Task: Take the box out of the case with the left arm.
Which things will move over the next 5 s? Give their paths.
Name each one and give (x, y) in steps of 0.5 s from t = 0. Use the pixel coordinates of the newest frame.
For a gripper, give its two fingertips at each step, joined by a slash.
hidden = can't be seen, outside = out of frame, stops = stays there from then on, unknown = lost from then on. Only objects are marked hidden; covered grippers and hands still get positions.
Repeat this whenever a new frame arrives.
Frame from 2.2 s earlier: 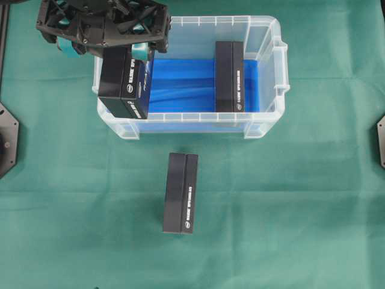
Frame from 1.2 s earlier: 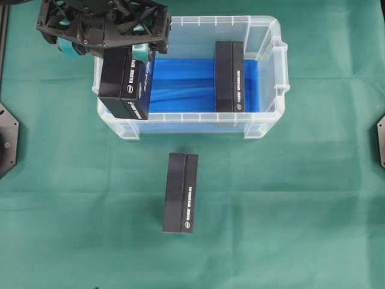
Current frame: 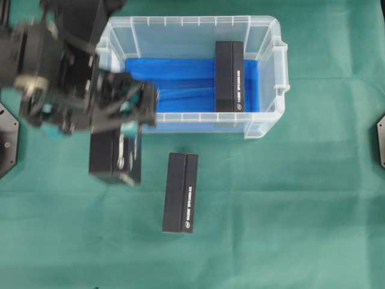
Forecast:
black RealSense box: (115, 138) (98, 192) (99, 193) (107, 192) (117, 192) (127, 192) stops
black gripper with teal fingers: (88, 130)/(132, 131) (71, 194)/(115, 196) (75, 196)/(114, 198) (84, 196)/(122, 199) (95, 196)/(131, 199) (106, 196)/(140, 199) (106, 199)/(145, 202) (95, 200)/(142, 203) (54, 195)/(116, 194) (29, 195)/(84, 196) (0, 196)/(38, 201)

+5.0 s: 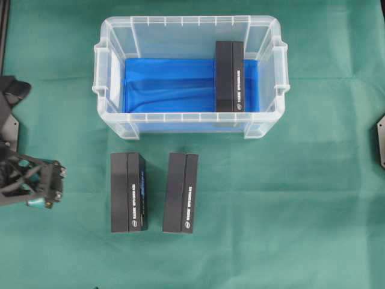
black gripper with teal fingers: (0, 197)/(38, 202) (0, 151)/(32, 152) (0, 95)/(26, 97) (0, 80)/(40, 81) (0, 74)/(58, 75) (61, 77)/(126, 77) (136, 81)/(206, 80) (173, 82)/(242, 83) (190, 83)/(256, 84) (196, 84)/(262, 84) (197, 82)/(263, 82)

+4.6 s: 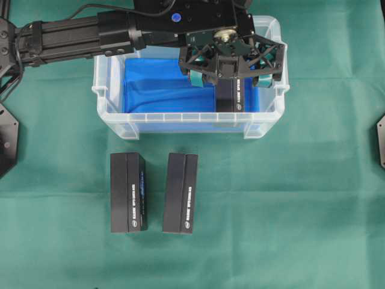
black gripper with teal fingers: (197, 84)/(263, 84) (197, 81)/(263, 81) (196, 81)/(262, 81) (196, 80)/(262, 80) (196, 81)/(261, 80) (194, 84)/(257, 83) (197, 87)/(258, 86) (196, 91)/(256, 90) (205, 91)/(251, 91) (211, 88)/(248, 89) (209, 86)/(247, 87)

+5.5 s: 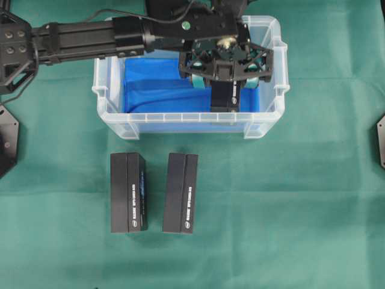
black RealSense box: (226, 79) (232, 74) (233, 71) (228, 74) (229, 75) (229, 76) (229, 76) (228, 93) (224, 136) (221, 178) (218, 183)
black gripper with teal fingers: (208, 84)/(245, 85) (212, 75)/(252, 76) (213, 65)/(256, 68) (208, 60)/(253, 63) (208, 62)/(253, 65) (208, 63)/(253, 66) (208, 63)/(253, 66) (206, 81)/(252, 84) (202, 127)/(248, 130) (198, 172)/(245, 175) (197, 183)/(240, 184)

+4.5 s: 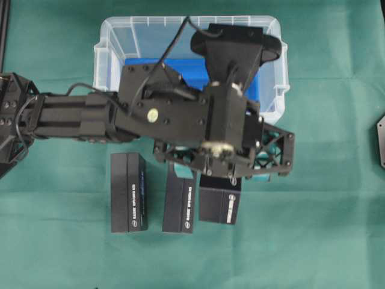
black RealSense box: (221, 178) (218, 182) (215, 187) (211, 191) (211, 192) (219, 192) (224, 195) (228, 202) stops
black gripper with teal fingers: (199, 172)/(245, 175) (197, 183)/(240, 184) (195, 195)/(235, 193) (192, 202)/(230, 199) (192, 204)/(228, 201) (199, 202)/(235, 201) (195, 202)/(242, 201) (187, 203)/(251, 202) (192, 198)/(258, 196) (196, 192)/(267, 191) (172, 191)/(242, 192)

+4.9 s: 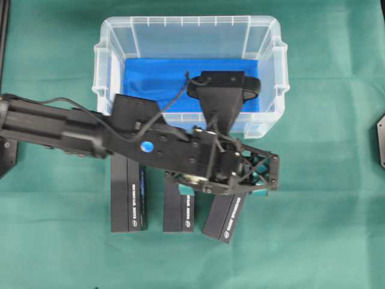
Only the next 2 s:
black gripper with teal fingers: (187, 191)/(258, 191) (108, 194)/(177, 194) (37, 197)/(103, 197) (5, 195)/(65, 196) (0, 178)/(50, 178)

